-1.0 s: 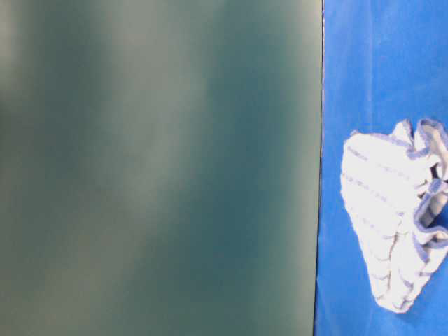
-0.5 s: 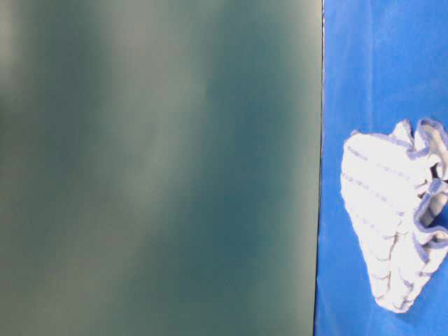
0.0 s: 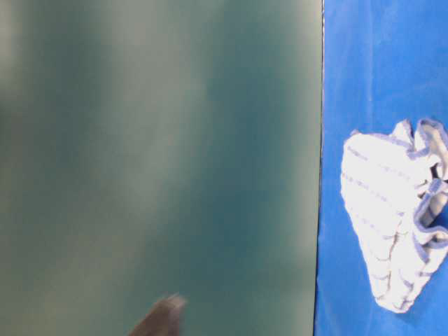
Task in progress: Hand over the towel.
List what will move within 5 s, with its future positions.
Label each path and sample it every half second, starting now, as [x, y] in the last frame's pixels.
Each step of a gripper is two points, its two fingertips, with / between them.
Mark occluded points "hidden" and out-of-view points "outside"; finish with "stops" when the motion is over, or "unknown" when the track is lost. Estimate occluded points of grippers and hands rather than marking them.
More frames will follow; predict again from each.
white towel with blue stripes: [396, 207] [396, 207] [362, 205] [306, 201] [170, 169] [146, 150] [146, 151] [148, 169] [151, 187] [151, 198] [160, 174]
left gripper: outside [400, 220]/[393, 239] [353, 219]/[349, 234] [277, 218]/[276, 226] [127, 192]/[130, 198] [97, 176]/[102, 183] [97, 176]/[102, 183] [94, 176]/[99, 183] [90, 176]/[97, 183] [85, 174]/[94, 183] [70, 183]/[87, 192]
right gripper: outside outside outside outside outside outside [123, 37]/[132, 34] [135, 98]/[140, 93] [148, 160]/[148, 153] [157, 204]/[153, 196] [169, 175]/[166, 168]

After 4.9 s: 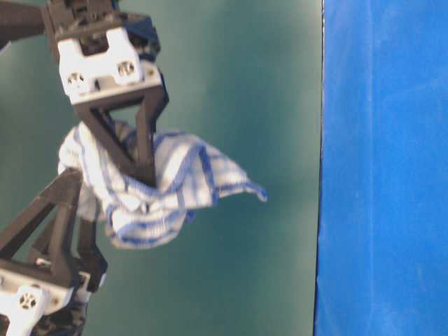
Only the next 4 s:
white towel with blue stripes: [146, 183] [199, 149] [252, 115] [348, 140] [395, 158] [394, 170] [395, 179] stops
left gripper: [76, 169]/[91, 181] [54, 222]/[76, 224] [32, 276]/[61, 267] [33, 281]/[63, 271] [37, 281]/[66, 271] [43, 279]/[71, 269] [51, 275]/[78, 266] outside outside
right gripper: [153, 186]/[150, 178] [211, 145]/[208, 139] [270, 105]/[267, 99] [378, 134]/[373, 130] [433, 152]/[425, 147] [327, 133]/[323, 126] [172, 92]/[177, 85] outside outside

